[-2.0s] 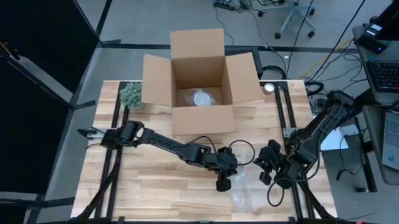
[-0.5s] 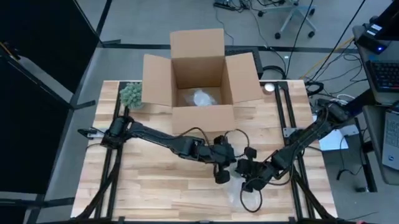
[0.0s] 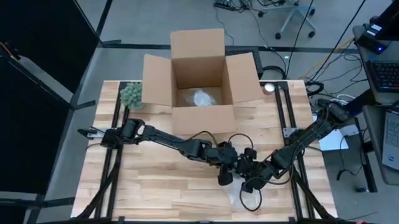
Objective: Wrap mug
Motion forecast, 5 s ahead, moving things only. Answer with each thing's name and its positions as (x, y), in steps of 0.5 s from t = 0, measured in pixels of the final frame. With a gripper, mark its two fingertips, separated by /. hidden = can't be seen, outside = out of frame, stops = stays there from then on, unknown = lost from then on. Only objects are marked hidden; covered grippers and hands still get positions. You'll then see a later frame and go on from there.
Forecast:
left gripper: (238, 170)/(239, 163) (238, 169)/(238, 166) (237, 168)/(238, 166) (237, 168)/(238, 166) (237, 168)/(238, 166) (237, 168)/(238, 166) (237, 168)/(238, 166) (228, 167)/(230, 161) (223, 168)/(225, 161) (235, 164)/(237, 159) (238, 164)/(238, 161)
right gripper: (233, 170)/(234, 172) (236, 167)/(238, 176) (237, 169)/(239, 179) (238, 170)/(241, 182) (238, 172)/(241, 184) (235, 172)/(239, 182) (231, 172)/(236, 180) (233, 173)/(235, 178) (233, 173)/(235, 177) (233, 174)/(235, 179) (235, 177)/(239, 186)

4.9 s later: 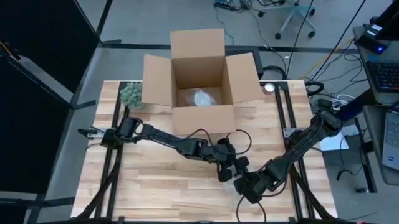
left gripper: (238, 164)/(238, 161) (238, 163)/(238, 161) (238, 163)/(239, 161) (239, 163)/(239, 161) (239, 163)/(239, 161) (239, 164)/(239, 161) (238, 170)/(239, 165) (238, 173)/(239, 169) stops
right gripper: (233, 175)/(237, 184) (244, 183)/(247, 194) (255, 191)/(257, 204) (255, 192)/(256, 205) (245, 179)/(247, 193) (240, 176)/(242, 186) (239, 176)/(240, 182) (238, 176)/(239, 180) (238, 175)/(239, 179) stops

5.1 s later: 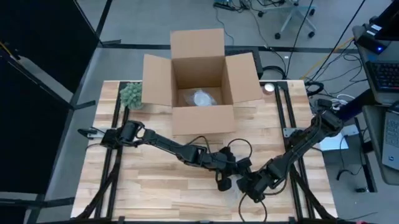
right gripper: (235, 174)/(238, 180) (241, 170)/(244, 177) (245, 167)/(248, 175) (246, 166)/(249, 175) (246, 164)/(251, 174) (240, 164)/(245, 172) (239, 161)/(241, 168) (247, 157)/(246, 168) (251, 161)/(252, 173) (246, 171)/(250, 184) (244, 174)/(248, 185)

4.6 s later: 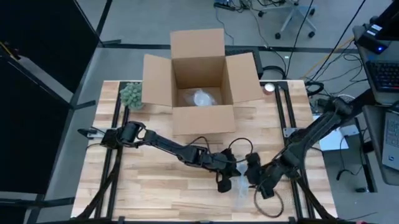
white mug: (244, 173) (243, 174) (243, 176) (242, 177) (226, 131) (211, 85) (210, 79) (213, 85) (217, 86) stops
bubble wrap sheet: (243, 180) (243, 182) (244, 184) (244, 186) (226, 140) (208, 94) (204, 89) (205, 95) stops
left gripper: (241, 175)/(241, 174) (231, 179)/(231, 176) (220, 182)/(221, 179) (210, 185)/(211, 181) (199, 155)/(200, 152) (189, 126)/(189, 123) (187, 121)/(187, 118) (188, 121)/(188, 119) (188, 123)/(188, 121) (188, 128)/(188, 126) (186, 132)/(186, 130)
right gripper: (244, 174)/(249, 187) (244, 174)/(247, 185) (243, 175)/(246, 183) (243, 175)/(245, 180) (226, 130)/(229, 135) (210, 84)/(212, 89) (206, 78)/(211, 84) (206, 82)/(213, 88) (226, 86)/(231, 96) (258, 96)/(257, 103) (257, 112)/(257, 114)

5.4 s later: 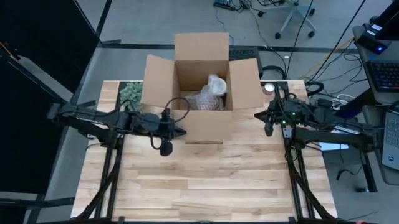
left gripper: (186, 133)/(186, 131) (187, 134)/(187, 132) (188, 134)/(188, 132) (188, 135)/(188, 133) (188, 136)/(188, 134) (187, 137)/(187, 135) (185, 138)/(185, 136) (176, 137)/(176, 134) (165, 135)/(165, 132) (161, 132)/(161, 130) (158, 130)/(158, 128)
right gripper: (254, 114)/(254, 116) (262, 107)/(262, 109) (266, 101)/(266, 103) (261, 107)/(261, 109) (254, 115)/(254, 117) (250, 119)/(250, 121) stops

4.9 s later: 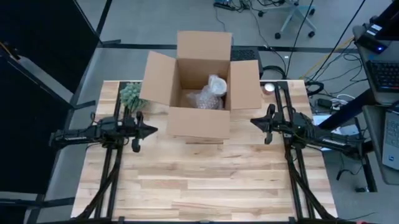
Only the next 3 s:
right gripper: (250, 119)/(250, 121) (250, 123)/(250, 124) (250, 124)/(250, 126) (251, 131)/(251, 133) (251, 136)/(251, 138) stops

